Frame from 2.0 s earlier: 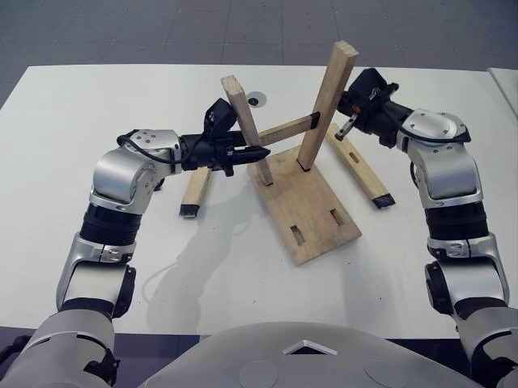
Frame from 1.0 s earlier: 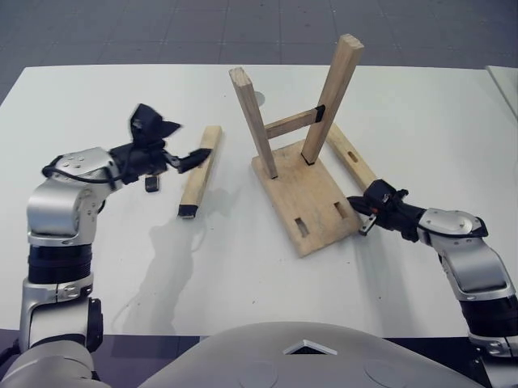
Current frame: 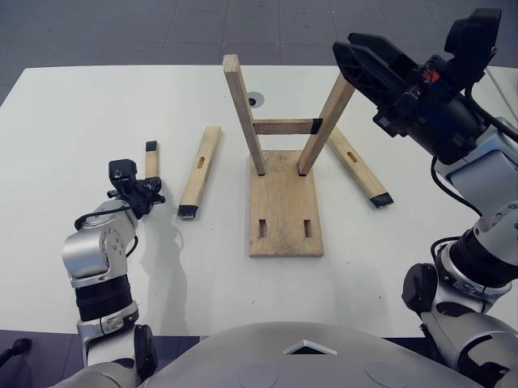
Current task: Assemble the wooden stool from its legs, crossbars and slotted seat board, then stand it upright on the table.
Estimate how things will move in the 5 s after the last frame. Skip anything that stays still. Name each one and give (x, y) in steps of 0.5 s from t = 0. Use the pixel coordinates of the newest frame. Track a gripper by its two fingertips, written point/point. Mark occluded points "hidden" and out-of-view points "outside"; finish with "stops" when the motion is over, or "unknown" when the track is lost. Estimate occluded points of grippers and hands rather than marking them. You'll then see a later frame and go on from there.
short wooden crossbar with black ends: (152, 166) (126, 87) (195, 17) (242, 40) (244, 45) (355, 129) (382, 131) (368, 131) (377, 140) stops
left gripper: (157, 183)/(145, 183) (136, 112)/(121, 112) (203, 43)/(177, 28) (240, 77)/(219, 58) (244, 89)/(223, 70) (227, 145)/(191, 111) (228, 148)/(183, 106) (230, 147)/(185, 105) (228, 146)/(183, 104) (228, 147)/(183, 106) (228, 148)/(183, 108)
right gripper: (334, 44)/(350, 34) (309, 33)/(338, 30) (261, 6)/(283, 6) (236, 0)/(254, 0) (236, 2)/(254, 0) (343, 116)/(353, 108) (376, 118)/(386, 113) (362, 120)/(372, 116) (373, 128)/(387, 124) (366, 97)/(399, 92) (372, 66)/(422, 63)

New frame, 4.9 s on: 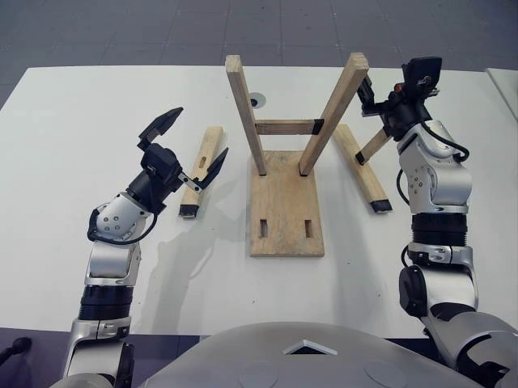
short wooden crossbar with black ends: (379, 142) (380, 144) (373, 144) (419, 90) (464, 36) hidden (293, 29) (293, 37) (289, 78) (282, 147) (281, 186)
wooden leg with slot and black tip: (362, 167) (364, 170) (361, 169) (390, 113) (418, 56) (411, 0) (264, 55) (201, 84) (197, 111) (205, 155) (221, 184)
left gripper: (228, 147)/(183, 108) (227, 150)/(184, 112) (225, 158)/(182, 121) (208, 117)/(173, 98) (191, 76)/(164, 74) (244, 93)/(231, 82) (265, 97)/(258, 88) (272, 110)/(269, 101) (263, 145)/(259, 133) (254, 191)/(246, 176) (255, 214)/(248, 197)
right gripper: (361, 73)/(410, 66) (416, 41)/(470, 48) (362, 187)/(405, 183) (384, 145)/(422, 144) (406, 103)/(440, 105) (389, 21)/(429, 23) (305, 116)/(331, 100) (272, 162)/(290, 139) (288, 194)/(301, 170) (314, 232)/(323, 208) (319, 237)/(331, 213)

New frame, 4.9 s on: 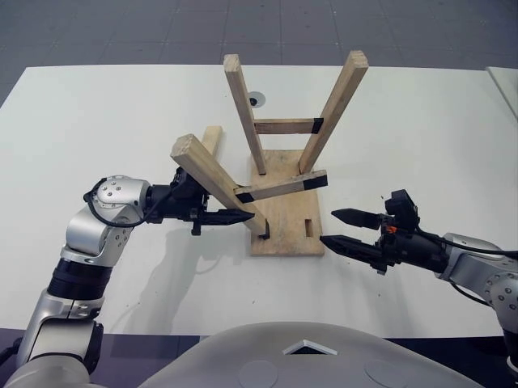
slotted wooden seat board: (286, 202) (282, 191) (279, 181) (275, 167) (275, 157) stops
wooden stool leg: (245, 115) (240, 106) (235, 97) (230, 85) (231, 74) stops
wooden stool leg: (331, 112) (323, 102) (314, 91) (306, 78) (305, 68) stops
short wooden crossbar with black ends: (287, 126) (280, 116) (274, 106) (268, 92) (268, 82) stops
short wooden crossbar with black ends: (281, 187) (283, 182) (286, 178) (287, 167) (287, 153) stops
wooden leg with slot and black tip: (220, 185) (226, 180) (232, 175) (237, 163) (239, 147) stops
wooden leg with slot and black tip: (200, 171) (200, 171) (200, 171) (200, 171) (200, 171) (200, 171) (200, 171) (177, 131) (201, 47) (285, 32) (348, 49)
left gripper: (255, 215)/(247, 199) (257, 208)/(251, 189) (260, 201)/(255, 179) (258, 191)/(254, 167) (227, 174)/(209, 151) (209, 179)/(182, 168) (209, 189)/(182, 185) (187, 156)/(162, 154) (211, 81)/(184, 71) (261, 99)/(236, 72) (260, 123)/(234, 92)
right gripper: (320, 238)/(331, 213) (318, 236)/(331, 212) (317, 235)/(330, 212) (315, 232)/(330, 211) (313, 230)/(330, 211) (311, 230)/(330, 213) (311, 229)/(329, 212) (331, 170)/(342, 152) (328, 80)/(338, 68) (286, 58)/(287, 48) (291, 66)/(289, 55)

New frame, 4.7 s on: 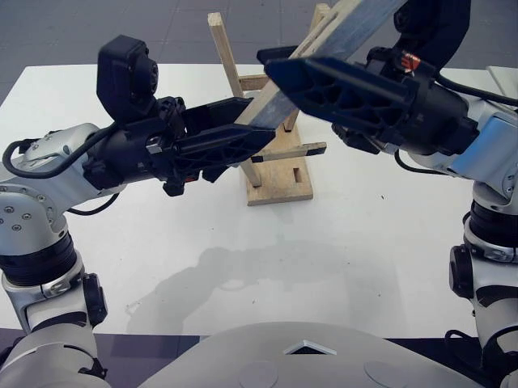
slotted wooden seat board: (276, 158) (276, 158) (276, 158) (273, 158) (261, 158) (251, 160) (250, 159) (250, 152) (251, 147) (253, 148) (255, 150)
wooden stool leg: (231, 74) (231, 74) (231, 74) (231, 74) (228, 71) (226, 69) (225, 69) (228, 62) (230, 58) (233, 60) (237, 63)
short wooden crossbar with black ends: (270, 82) (270, 82) (270, 82) (269, 82) (265, 83) (263, 83) (262, 83) (263, 76) (265, 71) (267, 74) (270, 78)
short wooden crossbar with black ends: (288, 153) (288, 153) (288, 153) (284, 153) (261, 155) (243, 155) (242, 155) (241, 143) (241, 134) (242, 135) (242, 139)
wooden leg with slot and black tip: (240, 147) (240, 147) (240, 147) (236, 146) (212, 143) (195, 137) (194, 137) (195, 125) (198, 117) stops
wooden leg with slot and black tip: (324, 47) (364, 50) (405, 53) (412, 90) (349, 144) (319, 140) (309, 144) (298, 139) (290, 132) (286, 133) (281, 137)
left gripper: (276, 134)/(255, 99) (249, 116)/(220, 88) (221, 98)/(186, 76) (212, 121)/(172, 100) (221, 161)/(188, 138) (202, 157)/(171, 132) outside outside (270, 92)/(231, 30) (268, 119)/(241, 63) (265, 124)/(244, 67)
right gripper: (265, 66)/(257, 53) (309, 66)/(310, 56) (354, 65)/(363, 59) (359, 111)/(373, 105) (307, 166)/(318, 154) (276, 170)/(285, 151) (272, 173)/(279, 152) (265, 165)/(276, 145) (263, 160)/(275, 139) (262, 161)/(271, 140) (262, 165)/(269, 143)

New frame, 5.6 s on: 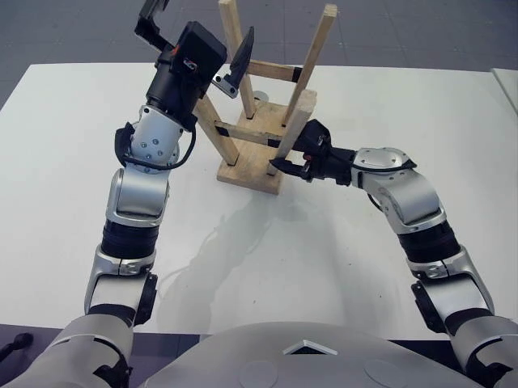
slotted wooden seat board: (258, 146) (257, 145) (231, 155) (229, 154) (229, 154) (229, 154) (239, 151) (253, 147) (249, 147) (249, 147) (254, 149)
wooden stool leg: (239, 58) (232, 57) (229, 60) (234, 62) (234, 62) (233, 62) (235, 85) (236, 118) (232, 117) (232, 117) (244, 118)
wooden stool leg: (309, 65) (303, 61) (288, 87) (287, 95) (287, 95) (287, 94) (268, 81) (237, 64) (230, 64) (230, 64) (244, 65)
short wooden crossbar with black ends: (273, 71) (266, 70) (254, 83) (255, 86) (255, 86) (255, 86) (248, 89) (237, 94) (231, 94) (231, 94) (244, 96)
short wooden crossbar with black ends: (248, 135) (251, 135) (189, 136) (180, 132) (180, 132) (180, 131) (180, 134) (179, 140) (176, 143) (176, 143) (183, 139)
wooden leg with slot and black tip: (206, 116) (207, 117) (156, 106) (152, 102) (152, 102) (152, 102) (163, 125) (180, 160) (177, 161) (177, 161) (185, 156)
wooden leg with slot and black tip: (293, 132) (297, 129) (213, 148) (198, 149) (198, 149) (199, 148) (186, 134) (165, 114) (160, 117) (160, 117) (168, 112)
left gripper: (253, 26)/(174, 0) (217, 0)/(89, 0) outside outside (219, 155)/(179, 111) (226, 152)/(192, 133) (197, 122)/(179, 116) (152, 102)/(136, 105) (139, 151)/(117, 158) (233, 209)/(200, 179) (232, 187)/(207, 171)
right gripper: (270, 161)/(282, 140) (306, 160)/(330, 127) (220, 116)/(254, 53) (254, 82)/(297, 28) (332, 86)/(373, 53) (326, 100)/(364, 69) (323, 112)/(361, 81) (322, 114)/(359, 84) (321, 118)/(358, 89) (321, 120)/(356, 91) (321, 141)/(351, 112)

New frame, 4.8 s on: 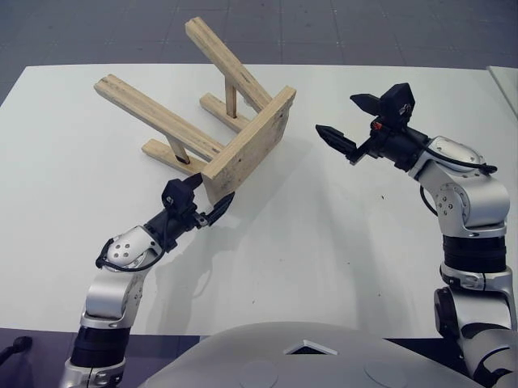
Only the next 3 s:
slotted wooden seat board: (249, 147) (261, 153) (261, 170) (261, 186) (273, 153) (275, 43) (276, 15)
wooden stool leg: (232, 117) (262, 118) (276, 134) (290, 149) (312, 136) (311, 68) (311, 49)
wooden stool leg: (230, 64) (266, 67) (285, 86) (303, 104) (323, 91) (316, 96) (313, 93)
short wooden crossbar with black ends: (231, 94) (264, 99) (279, 117) (291, 131) hidden hidden hidden
short wooden crossbar with black ends: (176, 143) (194, 133) hidden hidden hidden hidden hidden
wooden leg with slot and black tip: (177, 161) (196, 148) hidden hidden hidden (235, 50) (238, 48)
wooden leg with slot and black tip: (160, 117) (180, 103) (193, 108) (205, 112) (215, 93) (227, 91) (230, 86)
left gripper: (235, 192)/(204, 173) (227, 181)/(212, 168) (222, 191)/(211, 175) (217, 199)/(210, 180) (207, 161)/(199, 152) (207, 30)/(214, 70) (159, 38)/(158, 61)
right gripper: (316, 126)/(350, 97) (328, 164)/(352, 134) (318, 185)/(336, 150) (304, 202)/(317, 169) (315, 160)/(325, 149) (343, 32)/(339, 70) (385, 25)/(386, 53)

